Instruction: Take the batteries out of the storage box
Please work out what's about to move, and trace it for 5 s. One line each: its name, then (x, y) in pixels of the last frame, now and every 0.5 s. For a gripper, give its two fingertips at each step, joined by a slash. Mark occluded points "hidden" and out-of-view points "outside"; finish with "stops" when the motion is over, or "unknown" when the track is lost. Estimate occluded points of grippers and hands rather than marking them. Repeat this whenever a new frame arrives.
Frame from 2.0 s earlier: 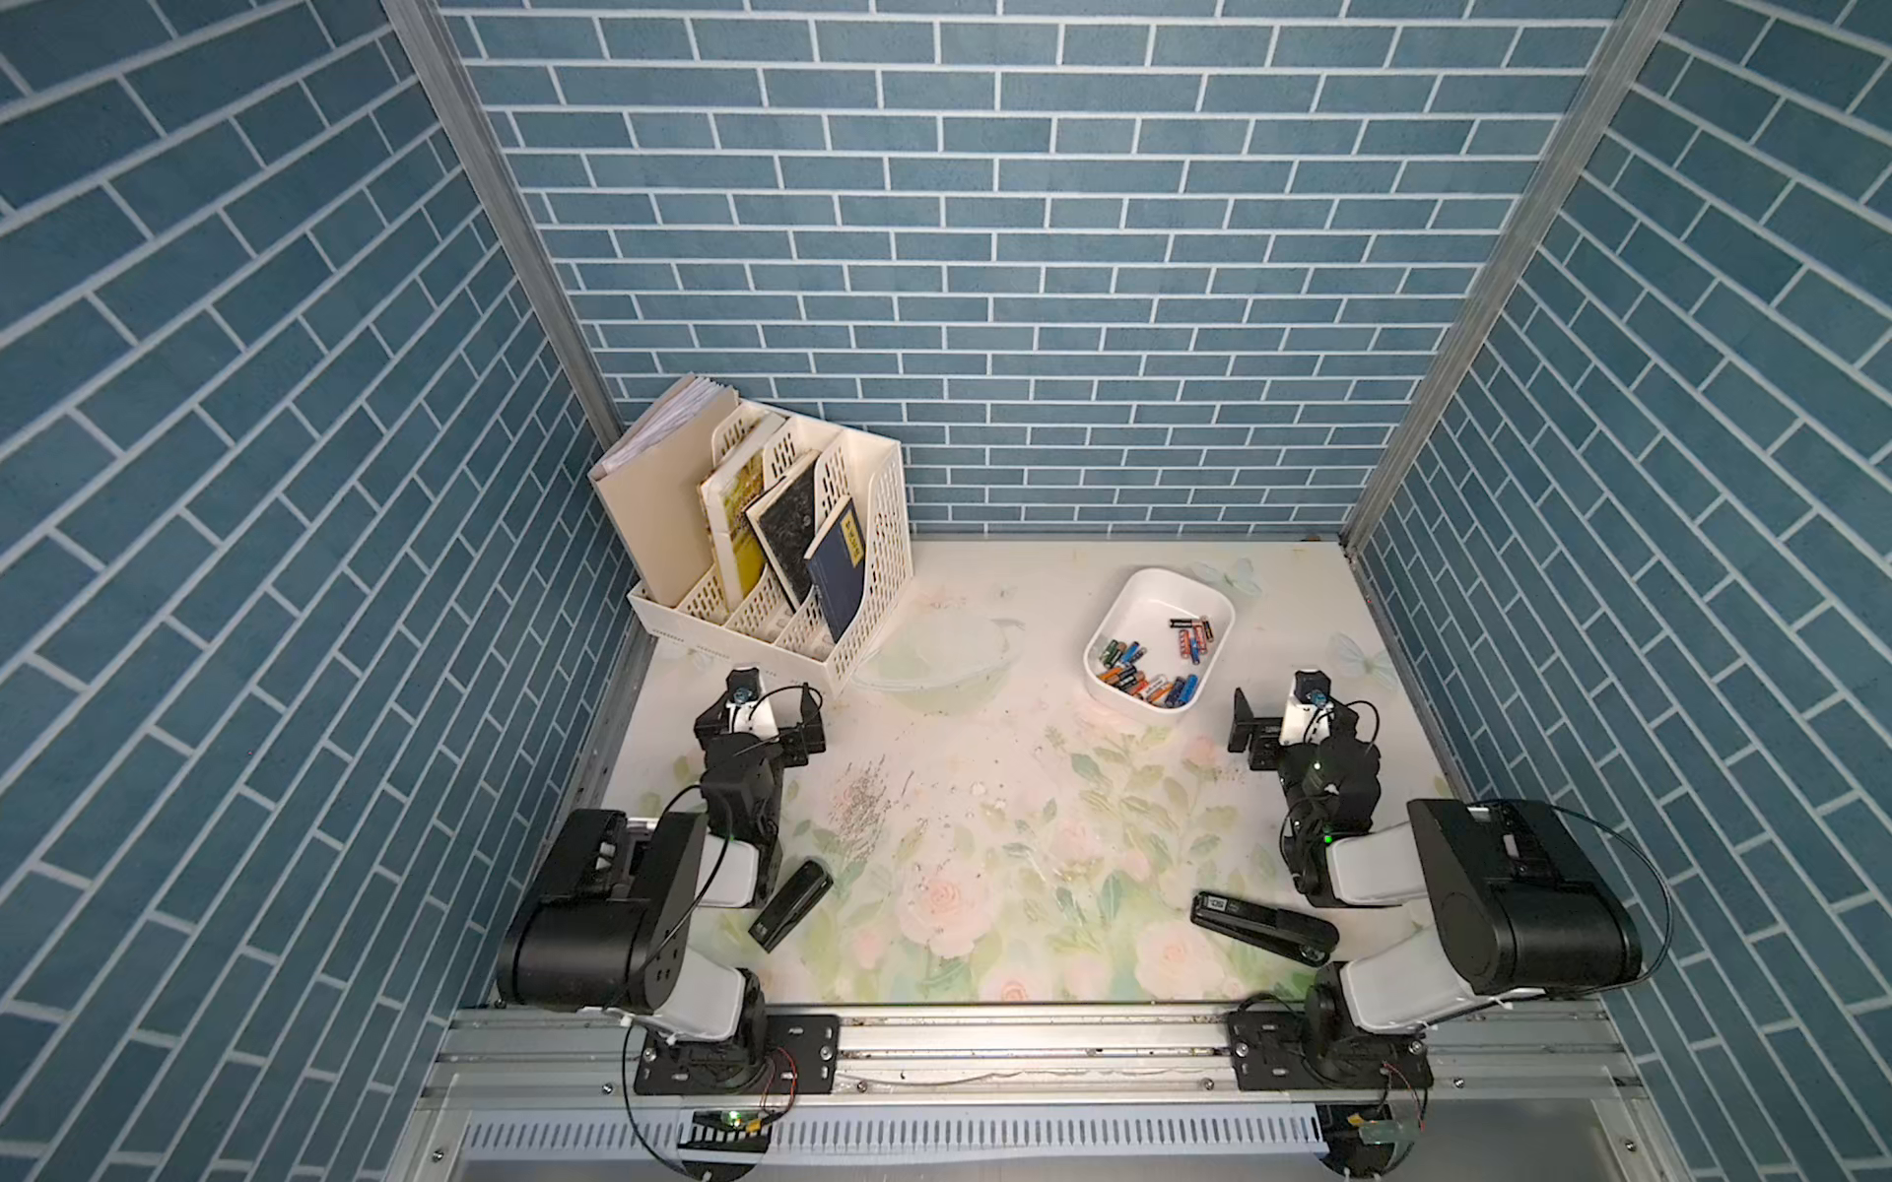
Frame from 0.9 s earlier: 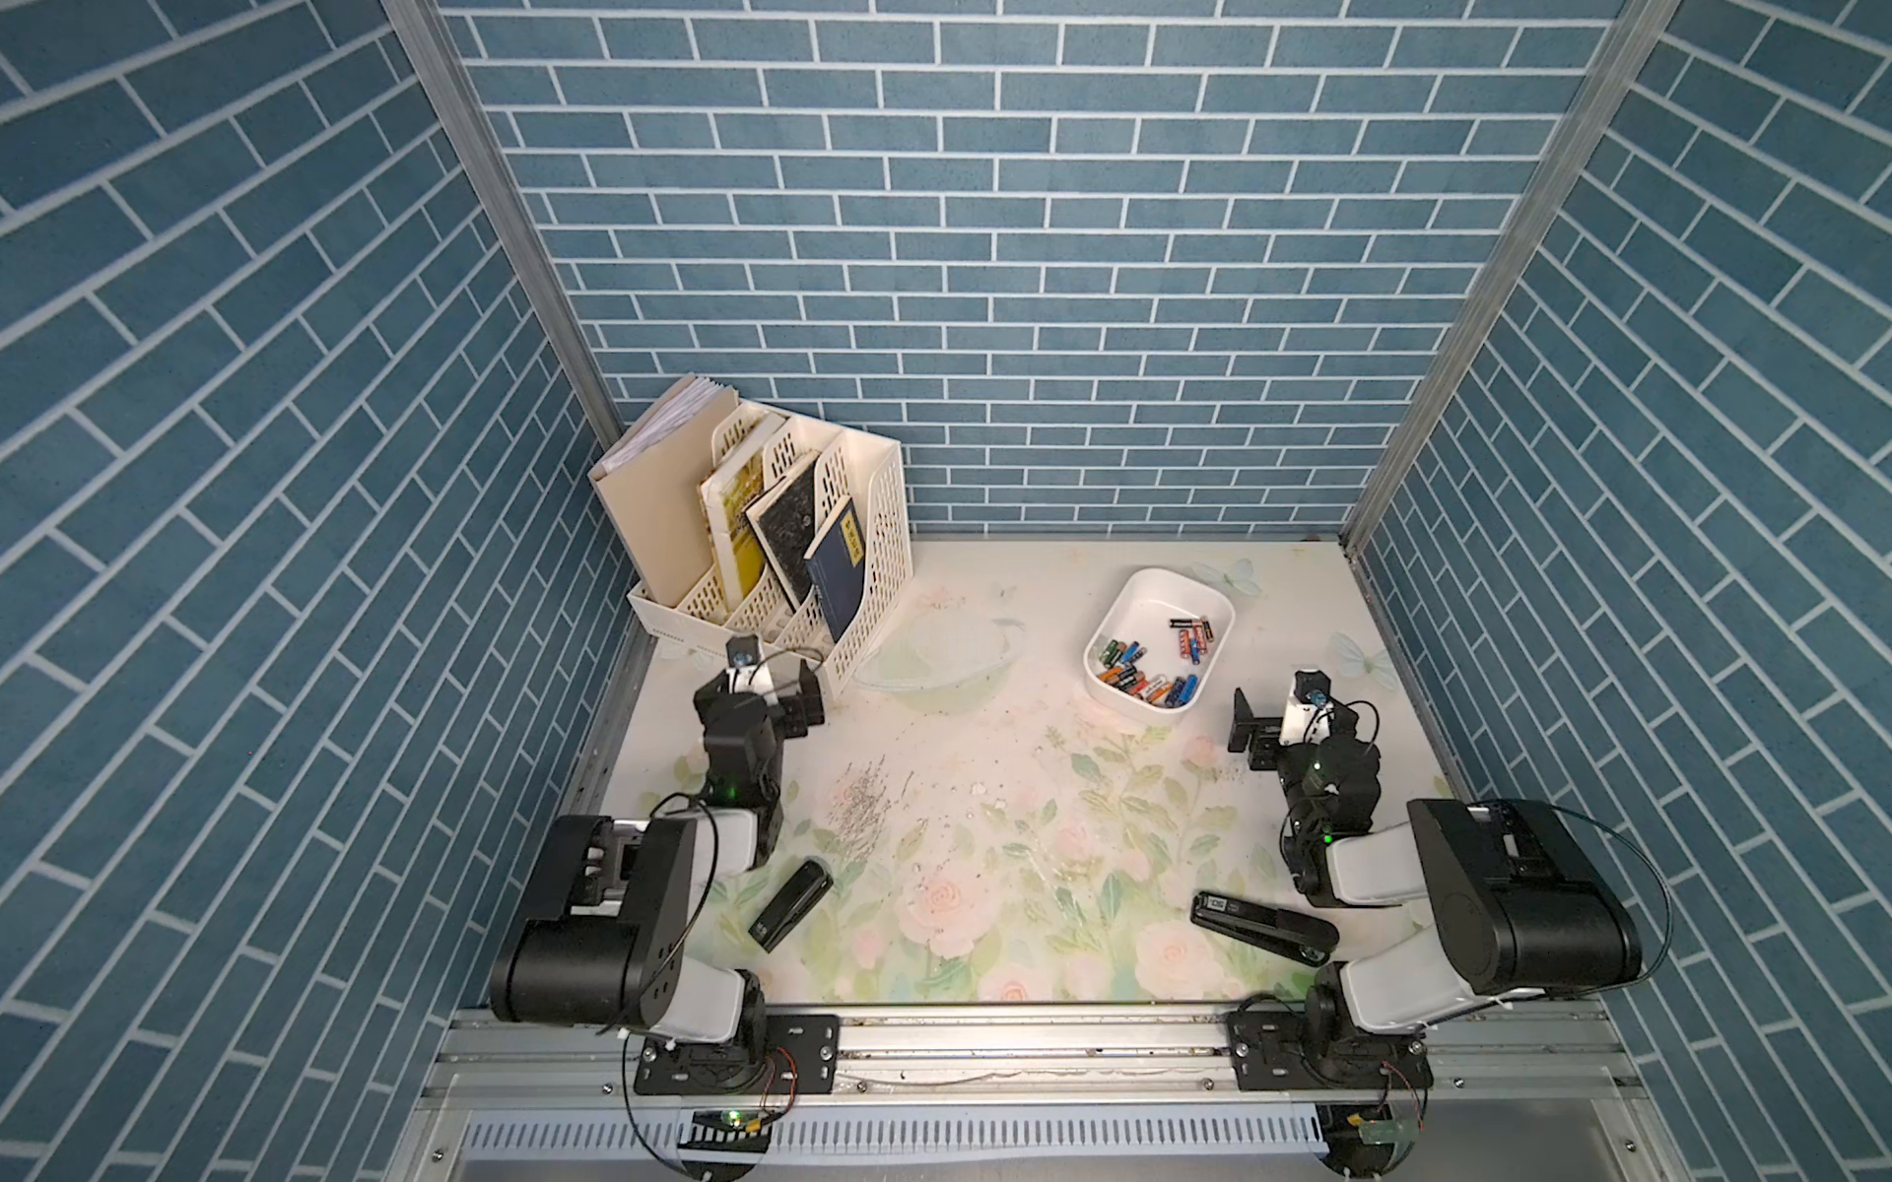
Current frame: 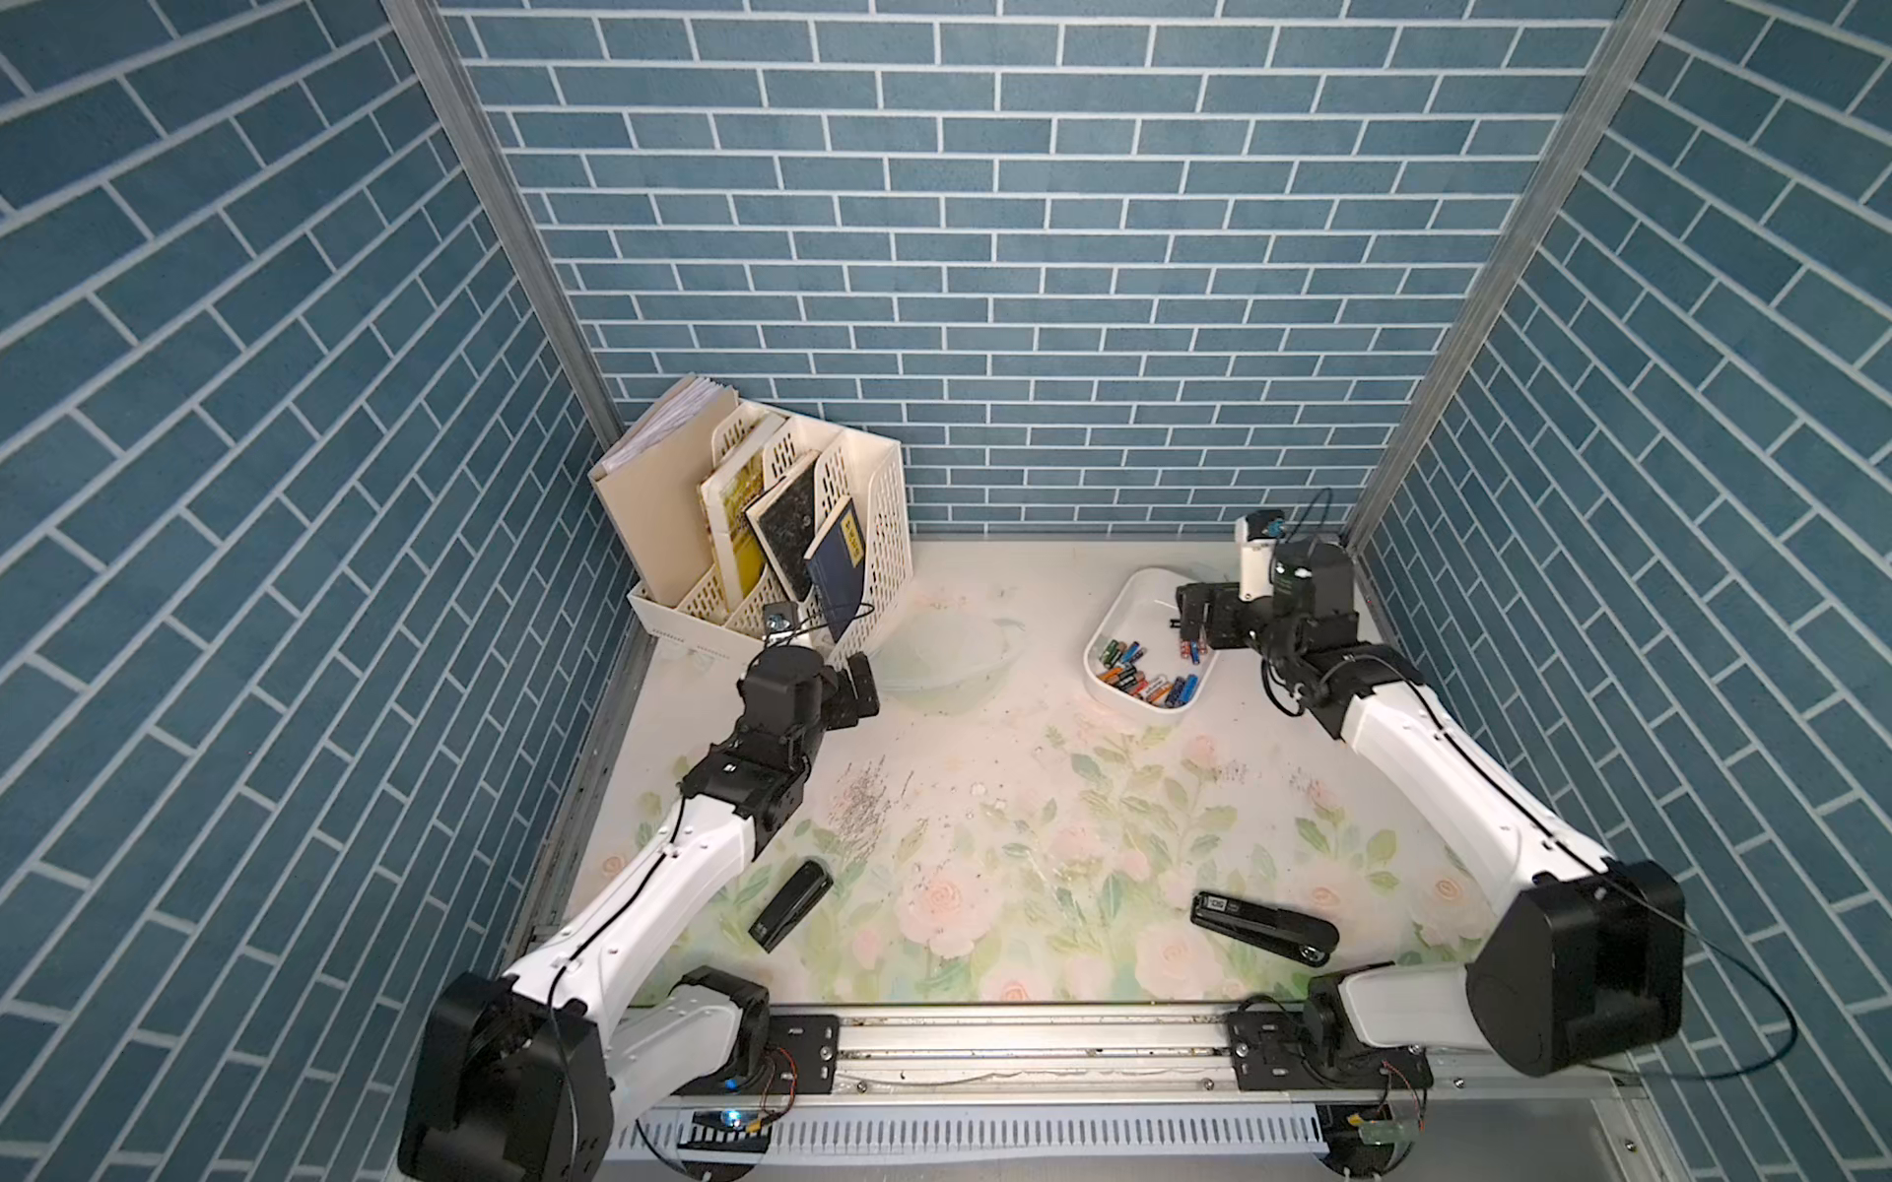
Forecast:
white storage box: (1159, 644) (1159, 644) (1146, 651) (1100, 676) (1055, 712) (1053, 718) stops
black battery: (1126, 674) hidden hidden hidden hidden hidden hidden (1032, 774) stops
blue battery: (1132, 653) hidden hidden hidden hidden hidden hidden hidden (1026, 751) stops
robot's left gripper: (787, 670)/(862, 658) (824, 691)/(897, 681) (844, 708)/(915, 700) (846, 714)/(917, 706) (843, 715)/(914, 706) (842, 717)/(913, 707) (845, 712)/(917, 702) (856, 708)/(926, 697) (863, 710)/(933, 700) stops
robot's right gripper: (1185, 592)/(1257, 591) (1123, 669)/(1188, 661) (1095, 667)/(1155, 654) (1039, 695)/(1094, 669) (1007, 764)/(1058, 725) (1016, 775)/(1068, 735) (1021, 793)/(1072, 752) (1032, 761)/(1064, 739) (1030, 737)/(1047, 726) (1024, 723)/(1038, 715) (1023, 723)/(1031, 718)

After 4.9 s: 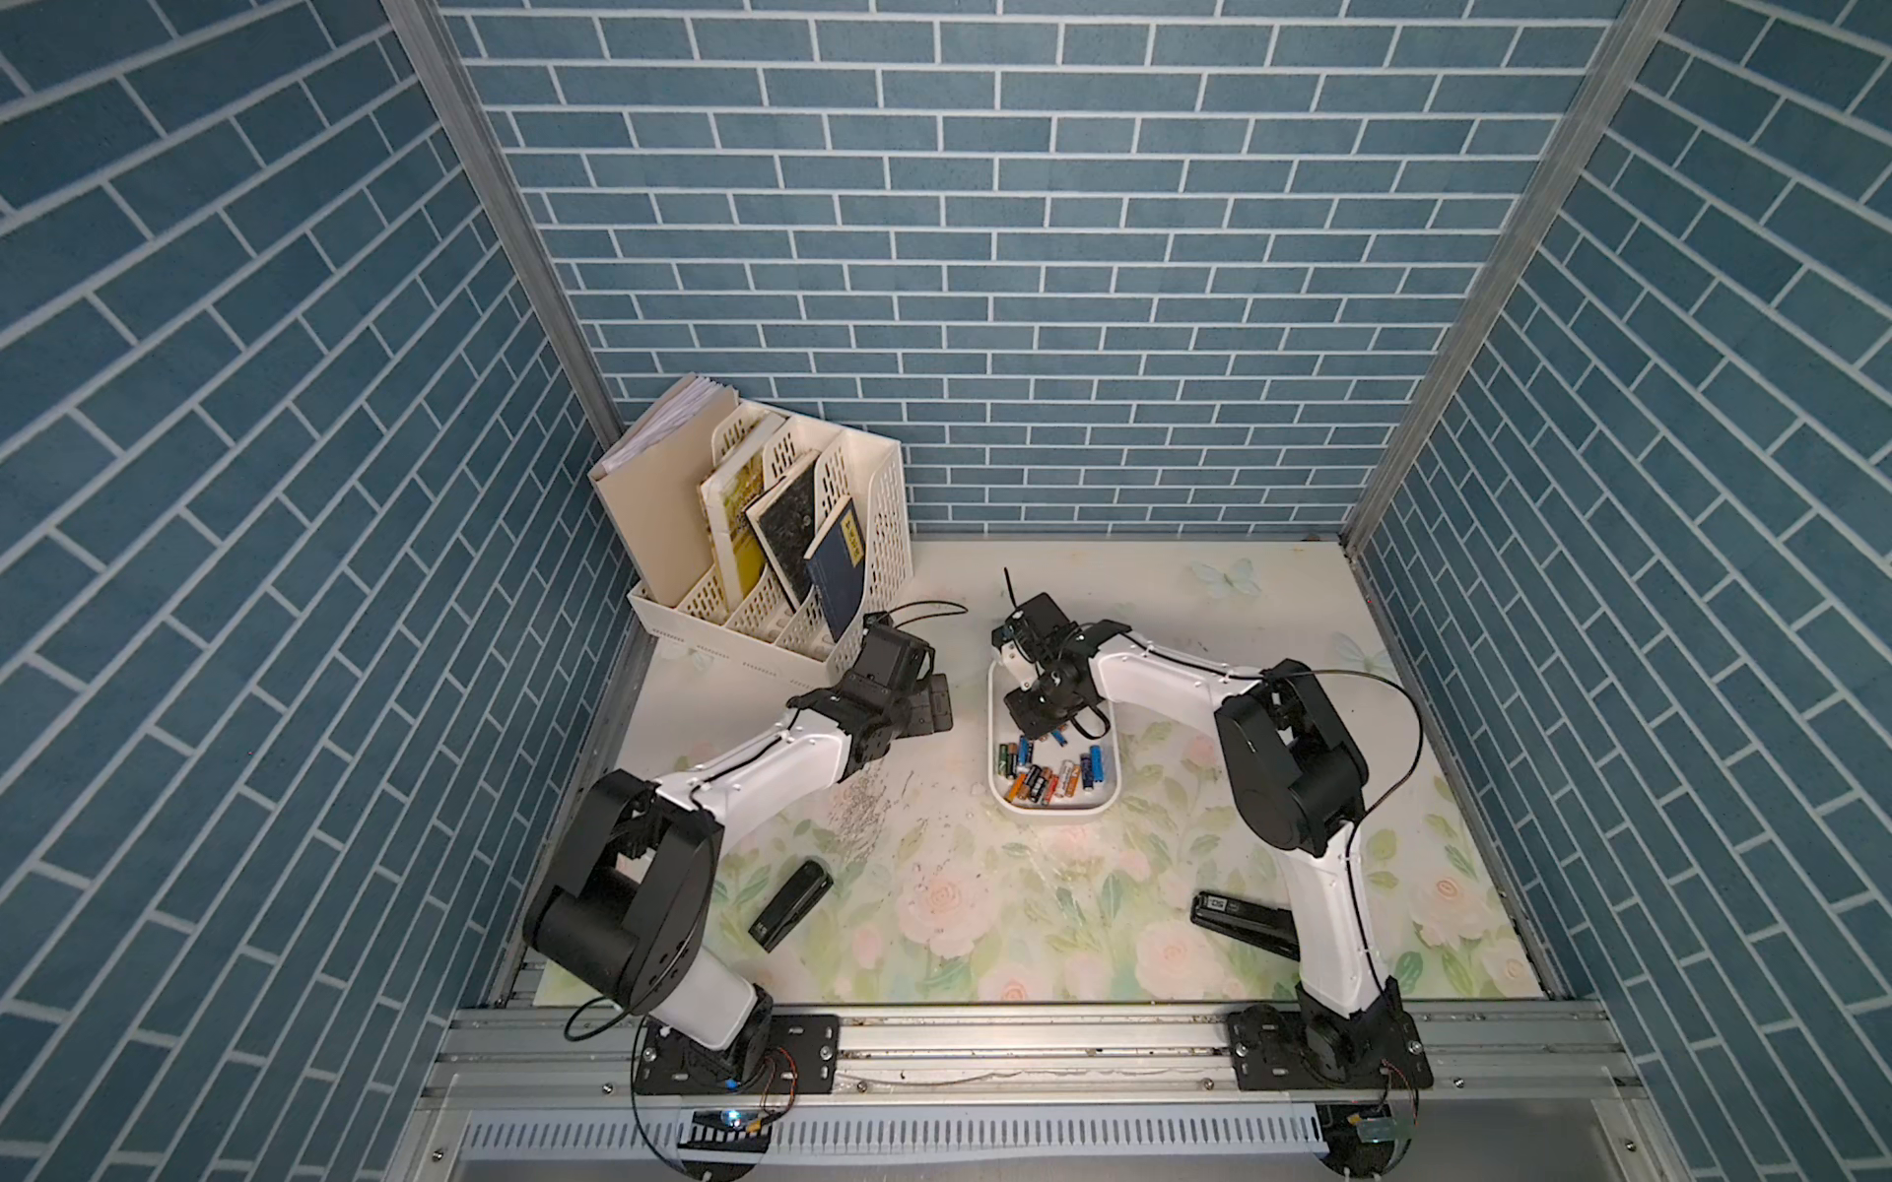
orange battery: hidden hidden (1058, 691) (1144, 691) (1144, 724) stops
robot's left gripper: (873, 706)/(940, 698) (879, 701)/(944, 693) (890, 696)/(954, 689) (901, 696)/(965, 690) (906, 700)/(970, 696) (910, 700)/(973, 696) (911, 702)/(974, 698) (912, 703)/(975, 699) (918, 690)/(982, 687) (963, 681)/(1019, 685) (1009, 734)/(1043, 739)
robot's right gripper: (1022, 723)/(1032, 717) (1025, 721)/(1032, 717) (1040, 681)/(1047, 678) (1126, 678)/(1134, 676) (1133, 714)/(1141, 713) (1139, 721)/(1147, 720) (1139, 723)/(1147, 722) (1136, 723)/(1149, 722) (1133, 722)/(1153, 720) (1127, 682)/(1148, 681) (1156, 667)/(1178, 667)

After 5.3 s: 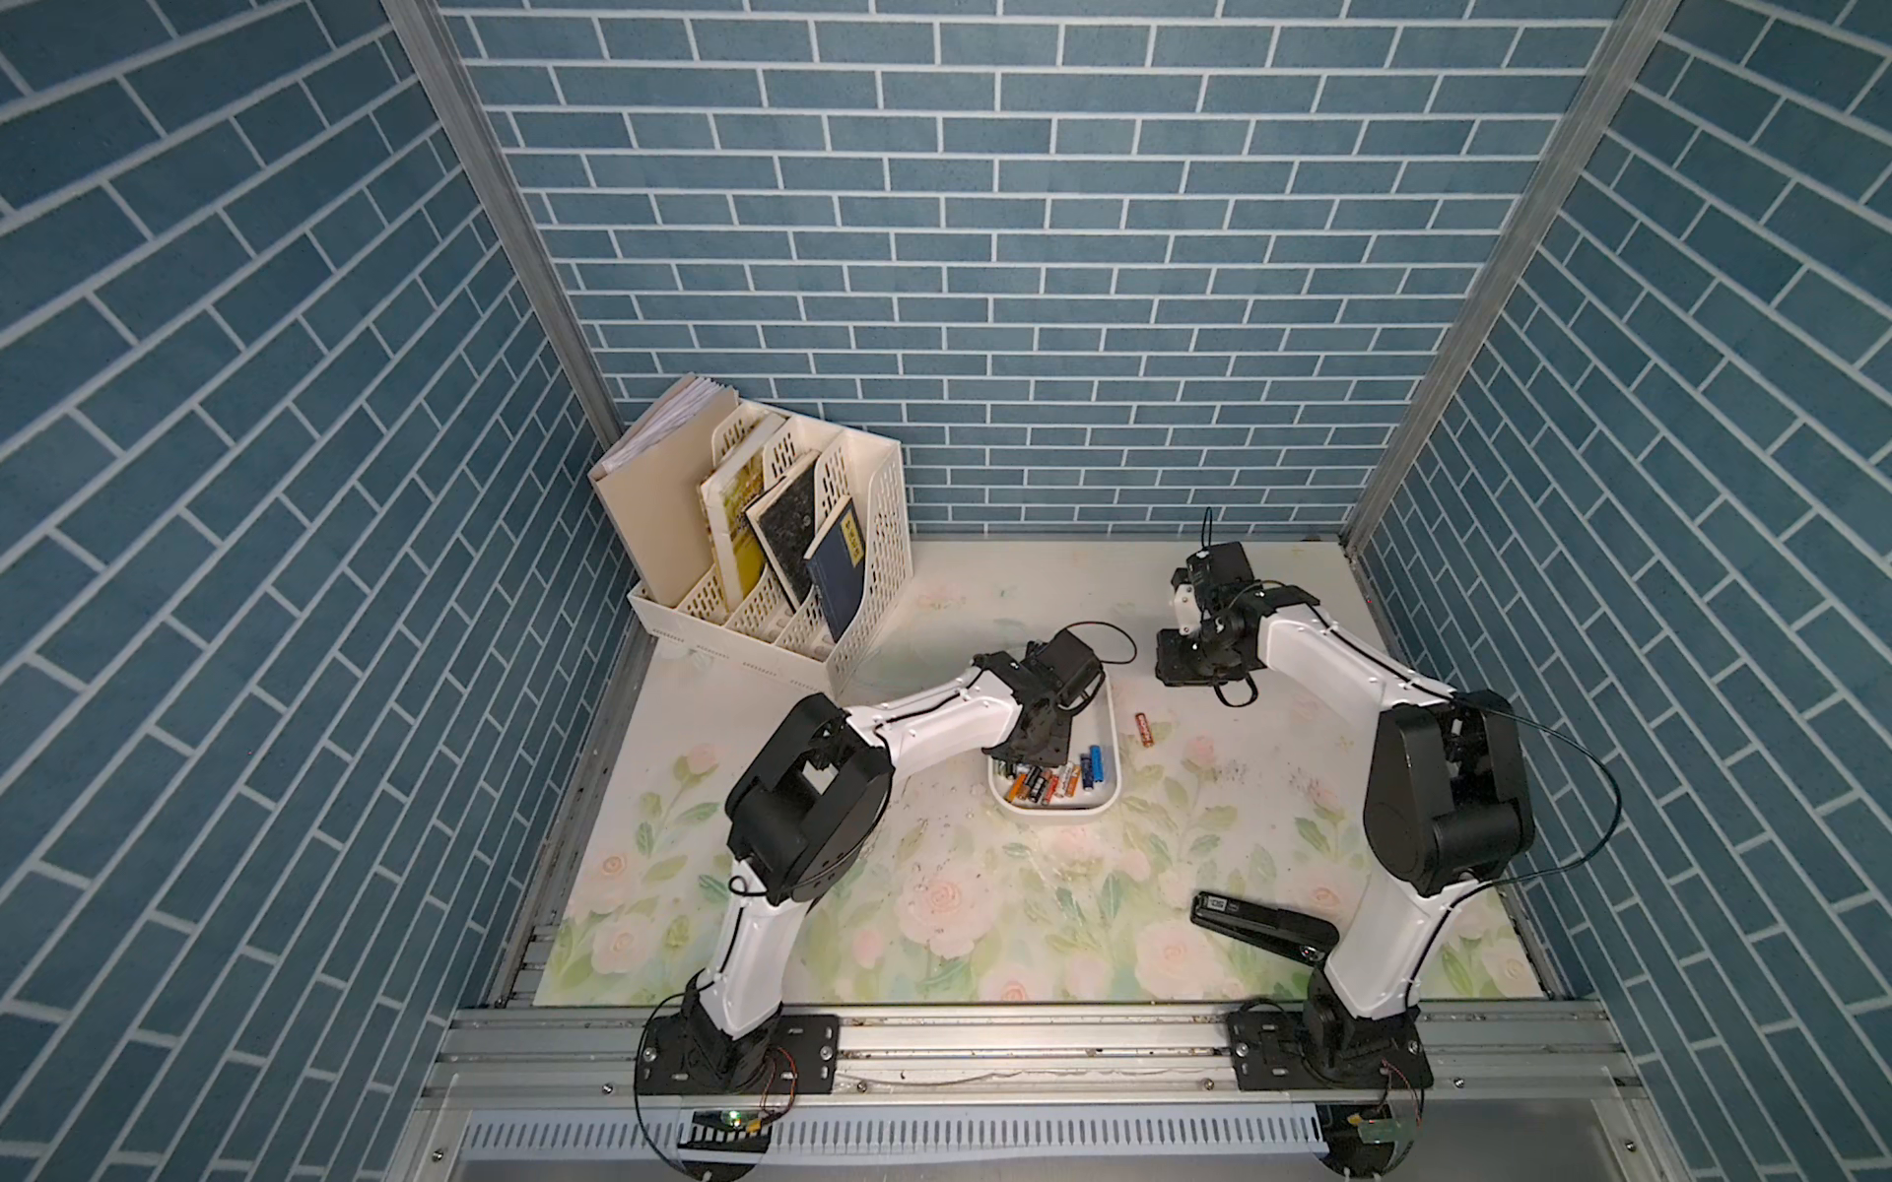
black battery: (1032, 774) (1032, 774) (1032, 774) (1032, 774) (1032, 774) (1033, 772) (1035, 765) (1033, 745) (1001, 712) (935, 711) (938, 742)
robot's left gripper: (1019, 746)/(1046, 750) (1025, 754)/(1048, 758) (1033, 749)/(1054, 753) (1029, 749)/(1050, 752) (1029, 754)/(1048, 757) (1031, 756)/(1045, 759) (1035, 753)/(1043, 754) (1042, 736)/(1049, 737) (1022, 674)/(1030, 674) (930, 714)/(937, 714) (935, 740)/(942, 740)
robot's right gripper: (1158, 673)/(1179, 673) (1156, 673)/(1177, 673) (1156, 674)/(1177, 674) (1155, 676)/(1177, 675) (1154, 676)/(1176, 675) (1154, 676)/(1176, 675) (1153, 672)/(1176, 671) (1150, 663)/(1172, 662) (1132, 647)/(1154, 646) (1101, 654)/(1123, 651) (1093, 658)/(1115, 655)

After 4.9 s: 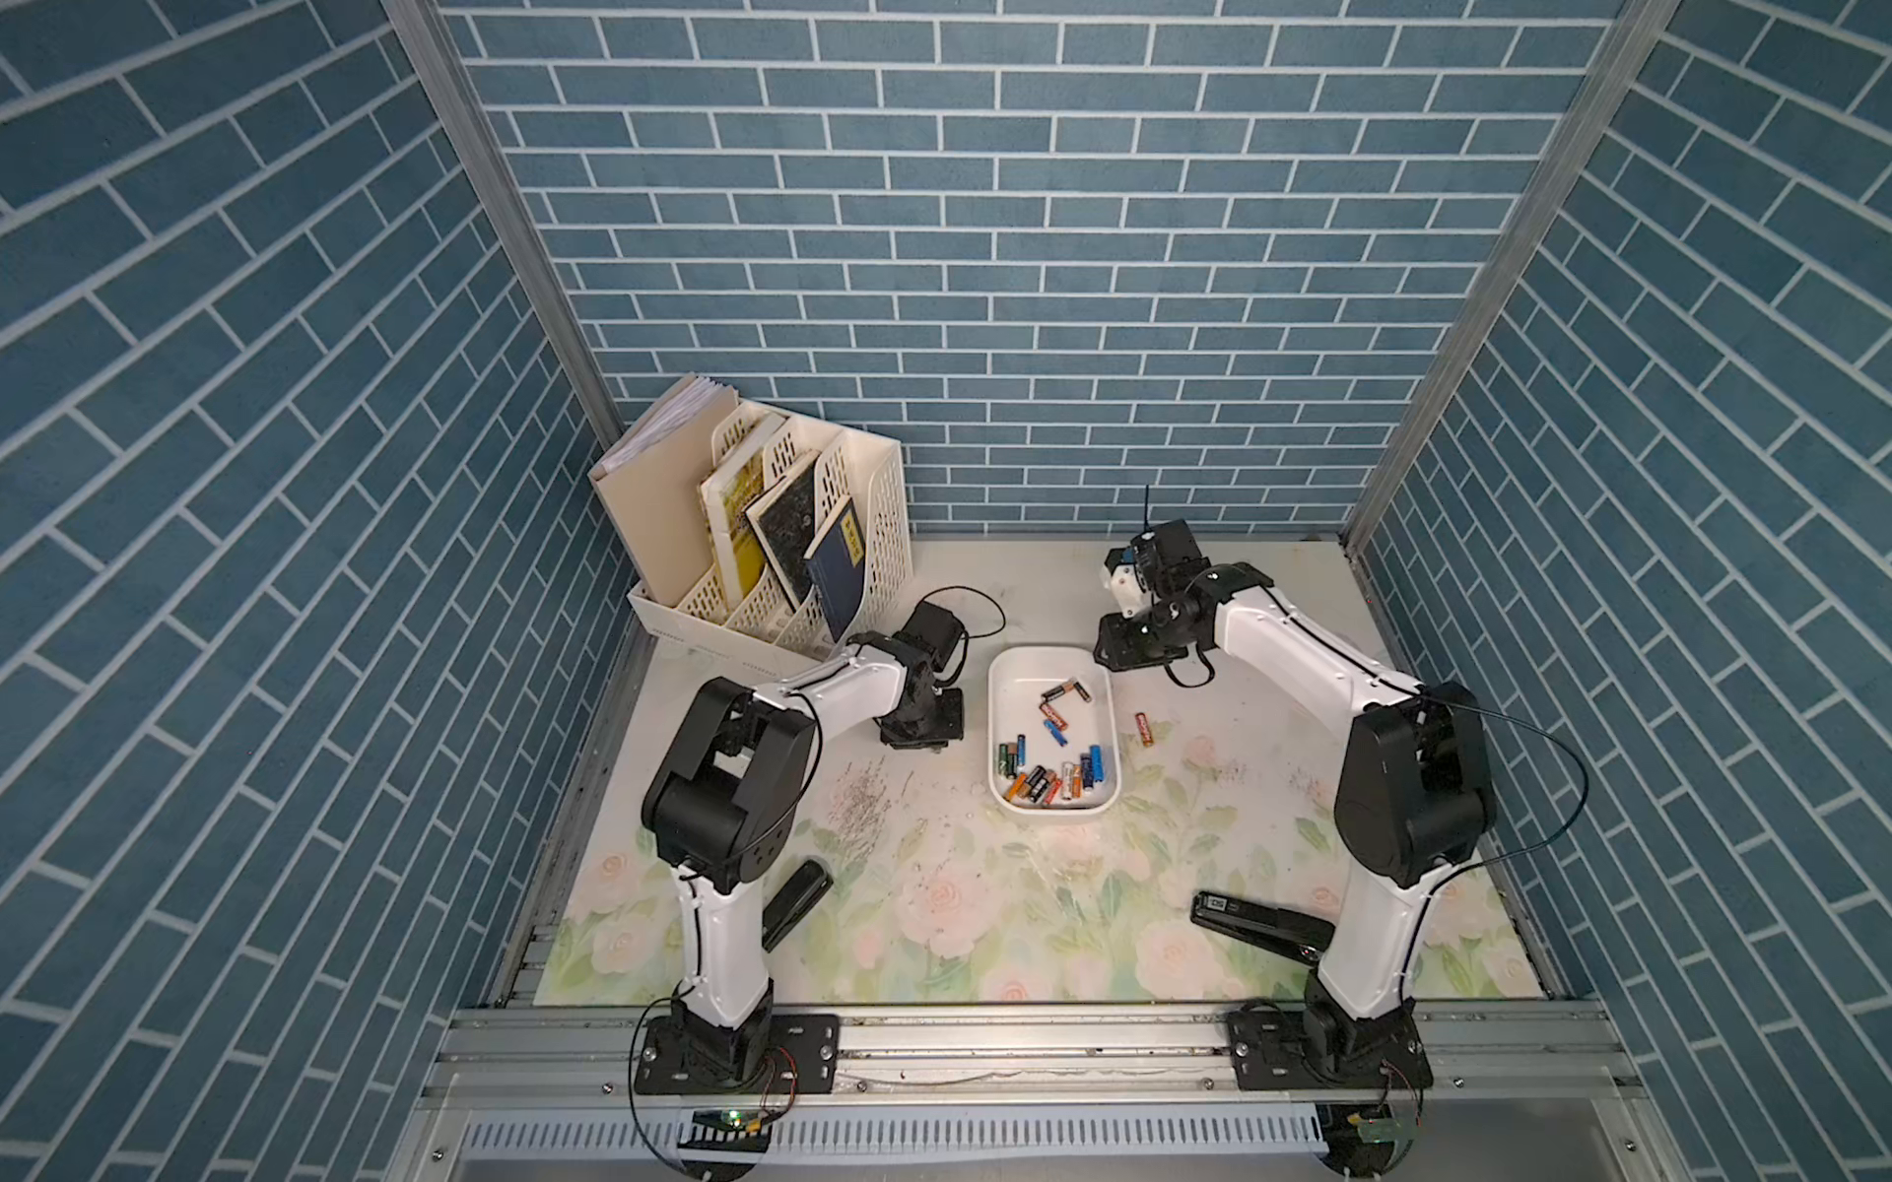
orange battery: (1053, 715) (1053, 715) (1053, 715) (1053, 715) (1053, 715) (1053, 715) (1053, 715) (1053, 715) (1056, 713) (1061, 699) (1094, 673)
robot's right gripper: (1095, 658)/(1117, 655) (1090, 656)/(1112, 653) (1090, 656)/(1111, 653) (1090, 657)/(1112, 654) (1073, 670)/(1094, 665) (1054, 699)/(1074, 693) (1045, 713)/(1064, 708) (1046, 714)/(1061, 710) (1048, 714)/(1055, 711) (1044, 692)/(1052, 689) (1083, 642)/(1092, 640)

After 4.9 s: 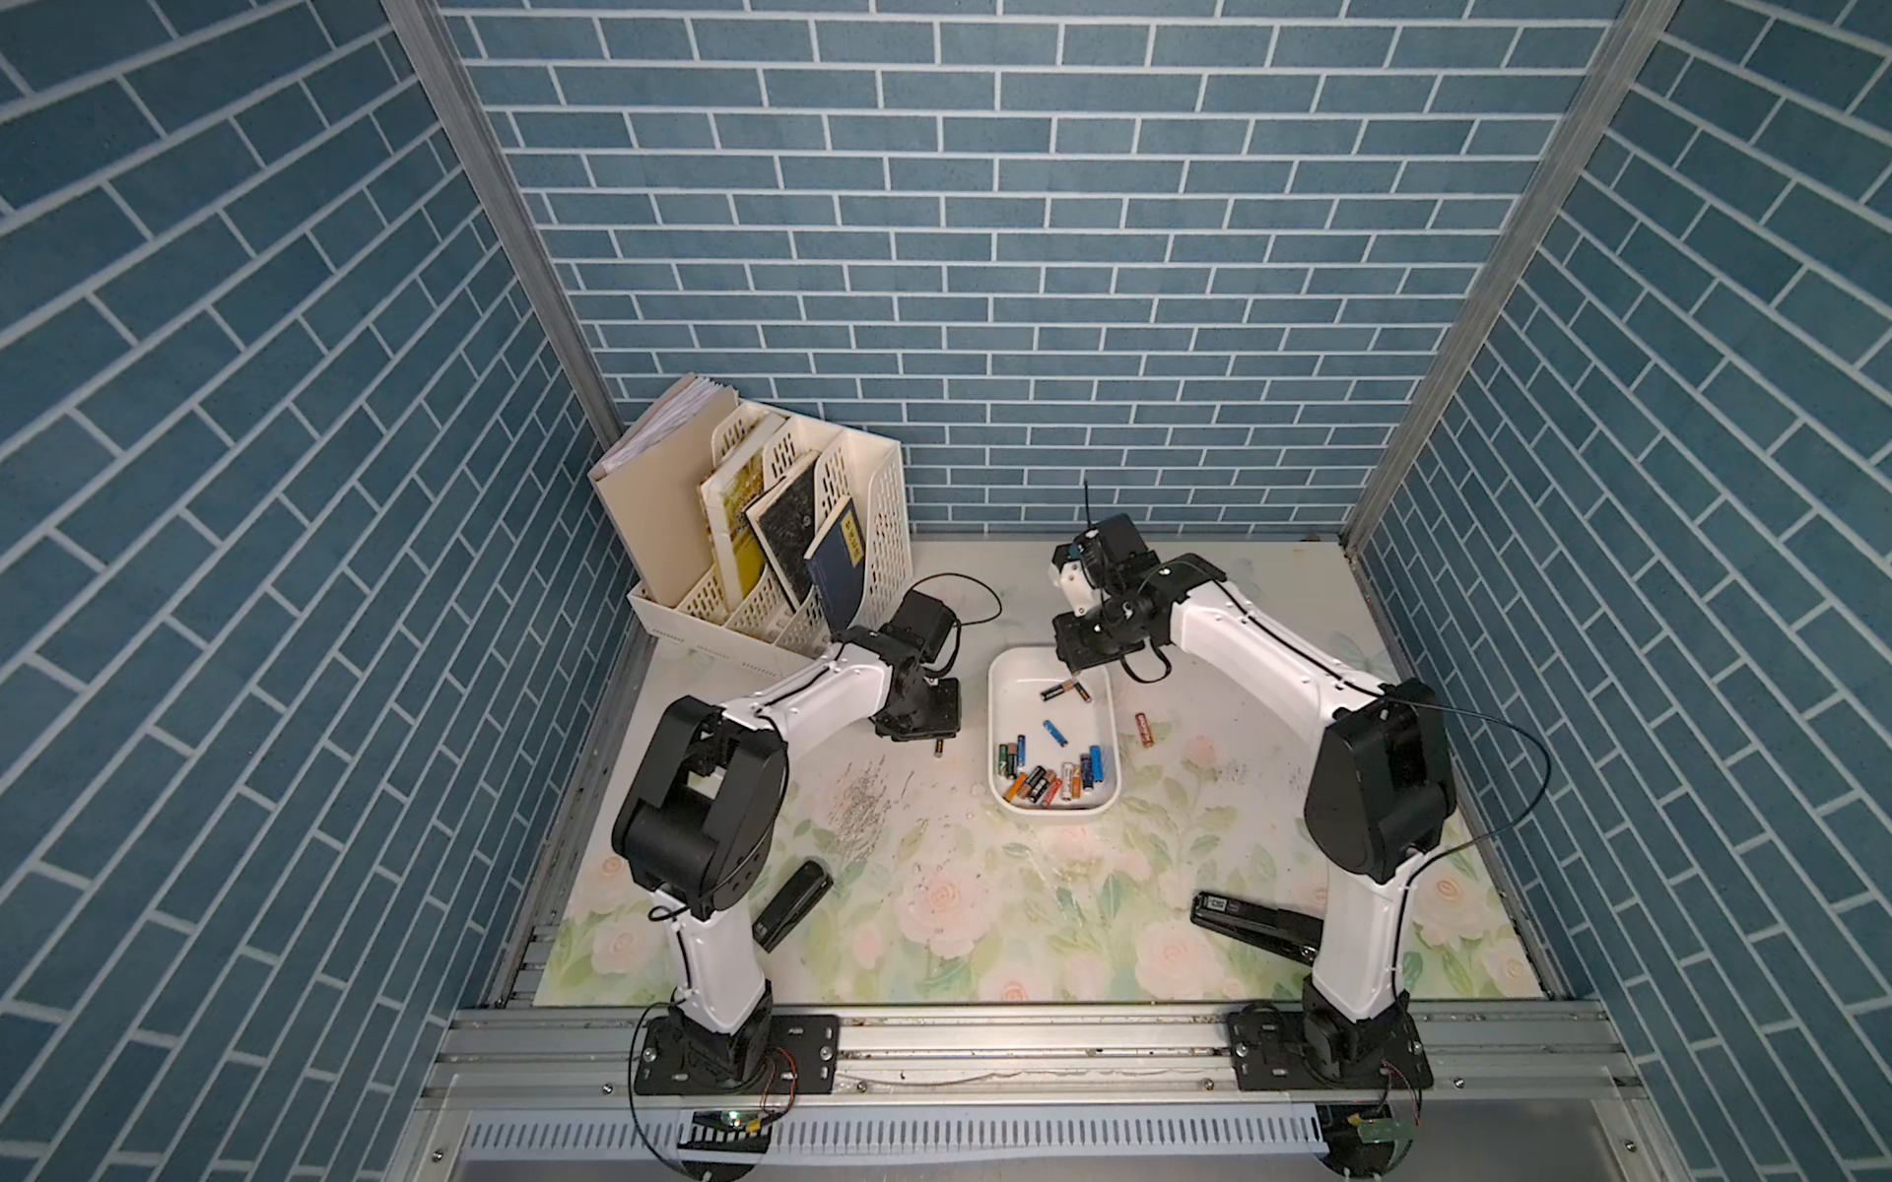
orange battery: (1073, 668) (1177, 694) (1173, 725) stops
robot's left gripper: (928, 730)/(953, 728) (933, 728)/(958, 726) (934, 728)/(959, 726) (934, 728)/(959, 726) (933, 728)/(959, 726) (933, 728)/(958, 726) (933, 728)/(959, 726) (948, 692)/(976, 691) (1016, 710)/(1042, 714) (1017, 737)/(1043, 743) (1019, 749)/(1045, 754)
robot's right gripper: (1062, 653)/(1070, 651) (1168, 685)/(1176, 684) (1166, 720)/(1174, 719) (1163, 725)/(1171, 725) (1160, 724)/(1168, 724) (1159, 725)/(1170, 725) (1157, 718)/(1170, 717) (1156, 694)/(1171, 693) stops

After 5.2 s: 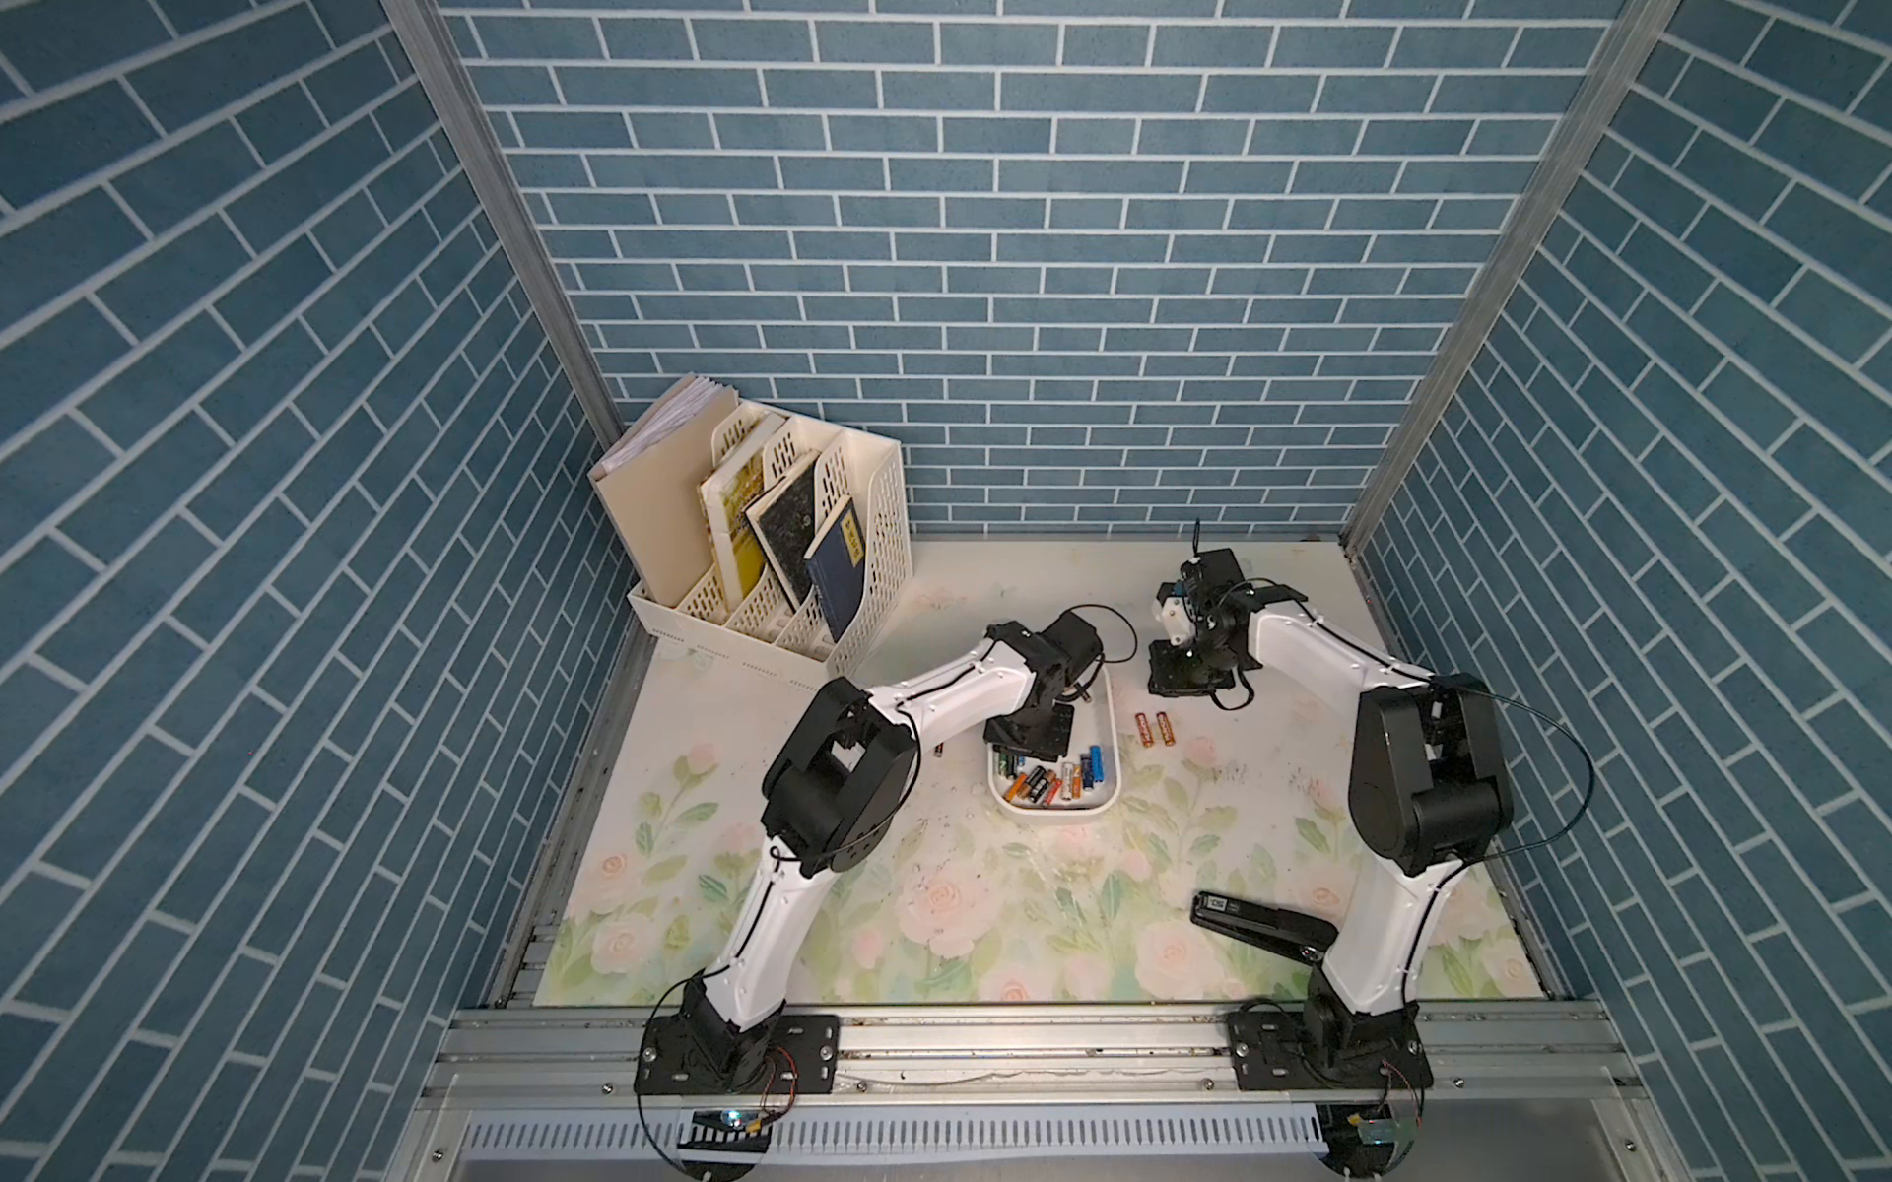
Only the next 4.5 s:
blue battery: (1020, 751) (1020, 751) (1020, 751) (1020, 751) (1021, 751) (1023, 750) (1024, 737) (1005, 706) (916, 703) (902, 724)
robot's left gripper: (1019, 751)/(1044, 756) (1019, 754)/(1045, 759) (1020, 756)/(1044, 760) (1018, 750)/(1041, 754) (1021, 745)/(1035, 748) (1024, 744)/(1034, 746) (1022, 735)/(1032, 737) (1008, 689)/(1019, 689) (915, 695)/(926, 694) (898, 715)/(909, 714)
robot's right gripper: (1152, 688)/(1166, 688) (1152, 689)/(1166, 689) (1152, 690)/(1166, 689) (1152, 690)/(1166, 689) (1152, 689)/(1166, 689) (1152, 689)/(1165, 689) (1149, 682)/(1163, 681) (1120, 667)/(1134, 666) stops

